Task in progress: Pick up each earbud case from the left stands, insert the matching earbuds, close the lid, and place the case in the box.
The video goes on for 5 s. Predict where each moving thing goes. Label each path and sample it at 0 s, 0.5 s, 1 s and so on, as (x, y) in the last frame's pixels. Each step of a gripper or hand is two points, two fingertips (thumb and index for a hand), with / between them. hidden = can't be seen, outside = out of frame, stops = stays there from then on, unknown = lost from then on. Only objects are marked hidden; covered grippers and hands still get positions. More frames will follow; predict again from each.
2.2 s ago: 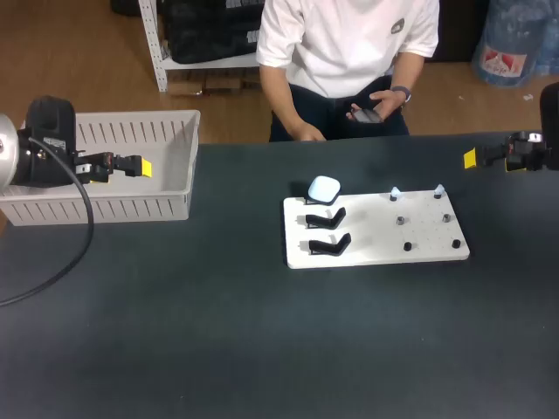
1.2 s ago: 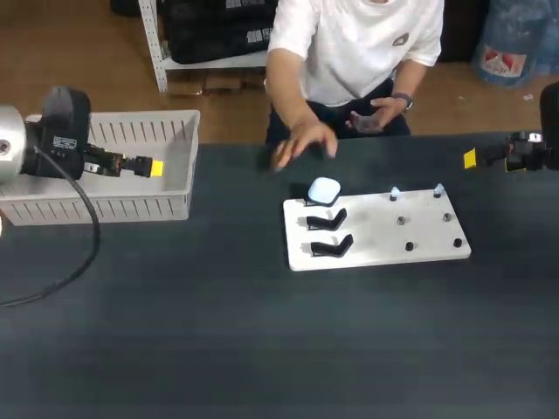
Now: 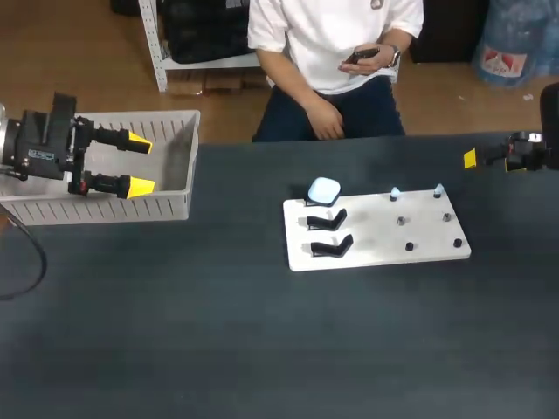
hand on the right: (355, 49)/(341, 64) (357, 50)/(342, 61) (355, 57)/(341, 61) (354, 58)/(339, 60) (351, 58)/(336, 61) (350, 60)/(336, 64) (350, 63)/(336, 66) (350, 60)/(336, 63) (349, 59)/(336, 62) (348, 54)/(335, 57) (348, 48)/(334, 51)
robot's left gripper: (150, 148)/(152, 184) (185, 153)/(192, 189) (234, 155)/(241, 190) (269, 157)/(274, 191) (274, 158)/(280, 191) (278, 159)/(284, 193) (295, 166)/(302, 198) (305, 173)/(313, 205) (313, 178)/(323, 208) (317, 178)/(326, 207) (320, 182)/(326, 204)

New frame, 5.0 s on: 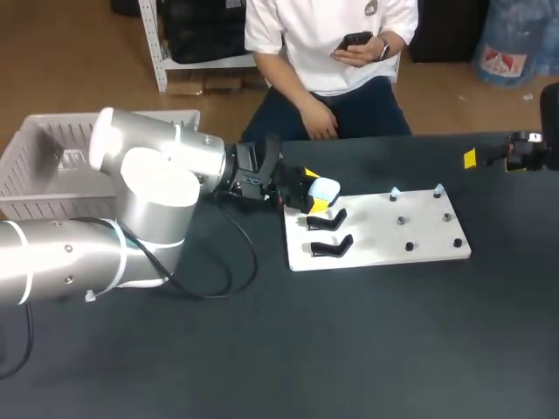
light blue earbud case: (324, 190) (324, 190) (324, 190) (324, 190) (322, 184) (319, 173) (320, 160) (346, 149) (360, 149) (360, 150) (356, 147)
hand on the right: (348, 48)/(334, 51) (347, 36)/(332, 40) (347, 30)/(332, 34) (347, 23)/(332, 29) stops
robot's left gripper: (320, 182)/(326, 204) (322, 185)/(327, 202) (324, 186)/(327, 199) (324, 188)/(328, 201) (325, 191)/(327, 199) (323, 183)/(325, 191) (320, 163)/(323, 171) (346, 147)/(348, 157) (365, 151)/(366, 162) stops
robot's right gripper: (468, 163)/(507, 166) (468, 163)/(507, 166) (468, 163)/(507, 166) (468, 163)/(507, 166) (468, 163)/(507, 166) (468, 163)/(507, 166) (462, 164)/(500, 166) (412, 172)/(449, 168) (376, 170)/(410, 165) (373, 165)/(406, 161) (375, 160)/(409, 157)

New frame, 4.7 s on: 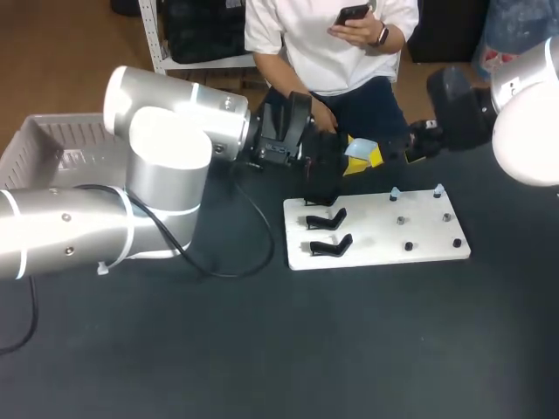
light blue earbud case: (360, 151) (354, 144) (348, 137) (344, 133) stops
robot's left gripper: (366, 152)/(366, 163) (366, 152)/(366, 163) (360, 142)/(361, 151) (348, 136)/(350, 145) stops
robot's right gripper: (375, 162)/(408, 159) (377, 158)/(411, 155) (393, 150)/(428, 144) (418, 165)/(458, 153) (432, 177)/(475, 161) (438, 199)/(481, 176) (438, 207)/(472, 187) (425, 199)/(459, 184) (432, 196)/(451, 186) (434, 199)/(453, 189) (435, 199)/(453, 190)

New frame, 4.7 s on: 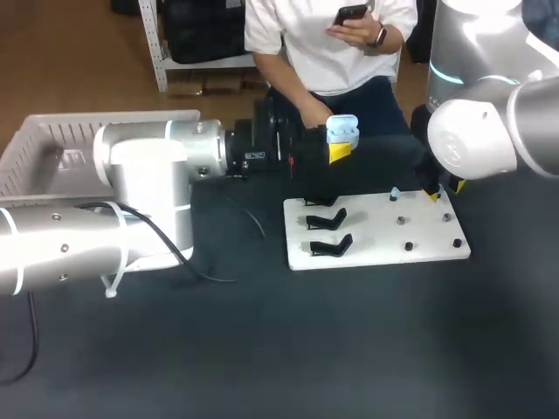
light blue earbud: (439, 189) (440, 189) (441, 189) (441, 186) (439, 174) (429, 163) (414, 152) (399, 141) (384, 134) (368, 127) (353, 121)
robot's right gripper: (436, 199)/(454, 190) (435, 198)/(453, 190) (439, 197)/(448, 193) (440, 194)/(448, 191) (437, 180)/(445, 178) (427, 172)/(437, 170) (431, 174)/(441, 172) (401, 149)/(412, 150) (372, 130)/(382, 133) (354, 124)/(364, 126) (346, 123)/(356, 125)

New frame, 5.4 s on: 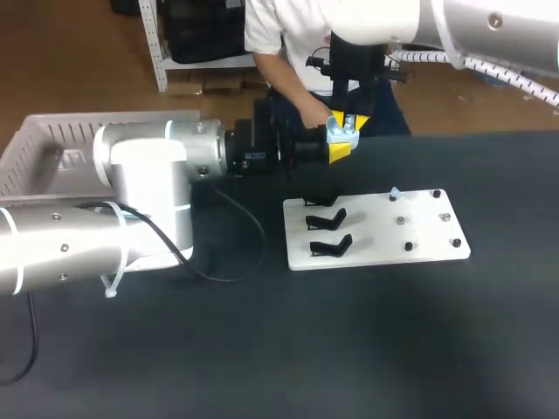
robot's right gripper: (348, 127)/(358, 129) (349, 129)/(358, 131) (349, 129)/(358, 131) (350, 134)/(359, 136) (349, 136)/(359, 138) (342, 133)/(363, 136) (354, 129)/(400, 130) (387, 152)/(434, 162) (396, 177)/(433, 188) (386, 186)/(420, 198) (386, 194)/(413, 205)

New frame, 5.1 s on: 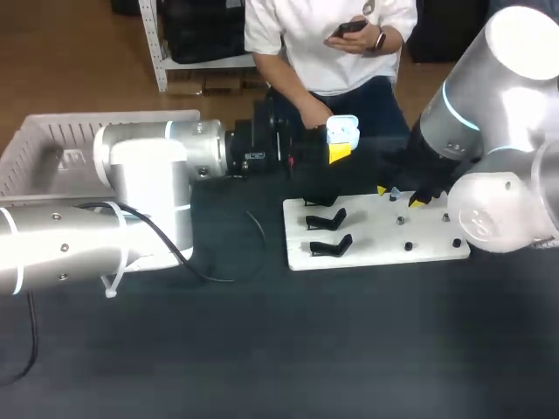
light blue earbud: (395, 192) (395, 192) (395, 192) (395, 192) (395, 193) (396, 194) (395, 192) (392, 187) (390, 183) (372, 164) (353, 145)
hand on the right: (344, 35)/(328, 38) (344, 35)/(328, 39) (344, 36)/(328, 39) (344, 36)/(328, 39) (344, 38)/(327, 42) (351, 51)/(331, 55) (362, 66)/(339, 68) (354, 61)/(335, 64) (346, 56)/(332, 60) outside outside
robot's right gripper: (385, 195)/(412, 205) (384, 193)/(407, 202) (386, 196)/(406, 203) (388, 195)/(406, 202) (390, 198)/(402, 203) (392, 199)/(400, 201) (392, 196)/(400, 199) (396, 189)/(405, 192) (387, 185)/(397, 184) (351, 165)/(359, 161) (330, 129)/(339, 127)

